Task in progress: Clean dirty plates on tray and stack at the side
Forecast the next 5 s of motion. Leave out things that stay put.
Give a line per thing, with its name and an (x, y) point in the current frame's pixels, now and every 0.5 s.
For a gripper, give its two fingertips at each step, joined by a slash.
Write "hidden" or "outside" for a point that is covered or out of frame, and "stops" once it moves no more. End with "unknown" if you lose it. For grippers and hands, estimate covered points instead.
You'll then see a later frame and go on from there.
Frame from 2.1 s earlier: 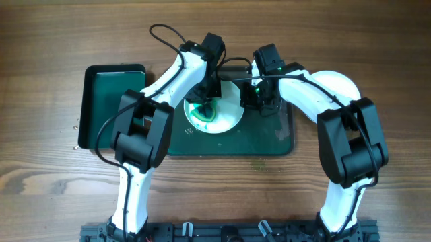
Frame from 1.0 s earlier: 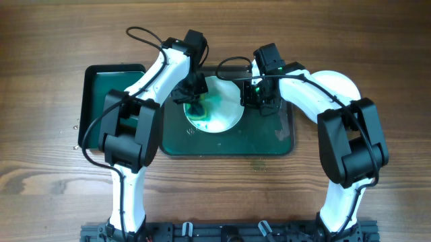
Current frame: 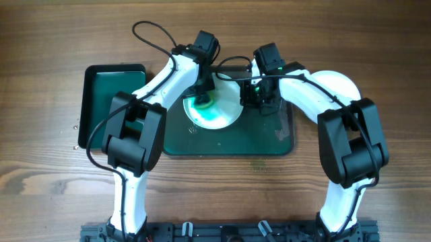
white plate: (213, 101) (213, 107) (213, 107) (211, 106) (211, 106) (209, 106) (211, 107) (211, 107) (210, 107) (212, 102) (246, 83)
green sponge: (203, 100) (209, 113) (218, 103) (194, 102) (183, 90) (172, 87) stops
robot's left gripper: (195, 93)/(195, 93) (219, 113)/(219, 113) (218, 95)/(218, 95) (188, 98)/(188, 98) (177, 76)/(178, 76) (169, 75)/(169, 75) stops
robot's right gripper: (242, 103)/(242, 103) (241, 104)/(241, 104) (241, 104)/(241, 104) (240, 104)/(240, 104) (240, 104)/(242, 105) (236, 106)/(236, 106) (251, 95)/(252, 95) (254, 91)/(258, 91) (230, 111)/(237, 113) (235, 111)/(235, 111) (279, 80)/(279, 80)

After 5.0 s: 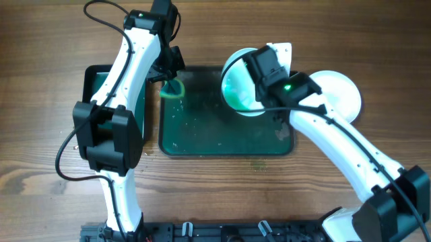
white plate: (248, 82) (265, 72) (284, 75) (308, 85) (331, 95) stops
green sponge: (172, 89) (172, 89) (172, 89) (172, 88) (172, 87) (158, 89) (137, 91) (133, 97) (132, 103) stops
robot's left gripper: (169, 78)/(169, 78) (169, 78)/(169, 78) (169, 78)/(169, 78) (169, 78)/(170, 78) (170, 77)/(170, 77) (169, 77)/(169, 77) (136, 81)/(137, 81) (129, 104)/(131, 104) (104, 91)/(137, 88) (84, 72)/(123, 67) (84, 72)/(123, 67)
robot's right gripper: (280, 80)/(281, 80) (288, 69)/(289, 69) (284, 71)/(284, 71) (313, 82)/(313, 82) (364, 108)/(364, 109) (340, 103)/(360, 119) (314, 78)/(341, 89) (295, 82)/(324, 89) (296, 83)/(327, 90) (314, 66)/(351, 71) (338, 87)/(384, 87)

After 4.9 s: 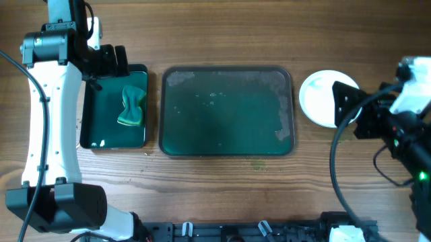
robot's left gripper: (84, 72)/(123, 67) (84, 72)/(123, 67) (84, 72)/(123, 67) (85, 72)/(123, 67) (85, 72)/(123, 67) (85, 72)/(123, 67) (85, 44)/(125, 39) (104, 100)/(139, 95) (113, 126)/(146, 124) (113, 130)/(147, 128) (113, 130)/(147, 128)
robot's right gripper: (337, 82)/(381, 82) (337, 77)/(384, 74) (312, 109)/(352, 101) (296, 129)/(331, 120) stops

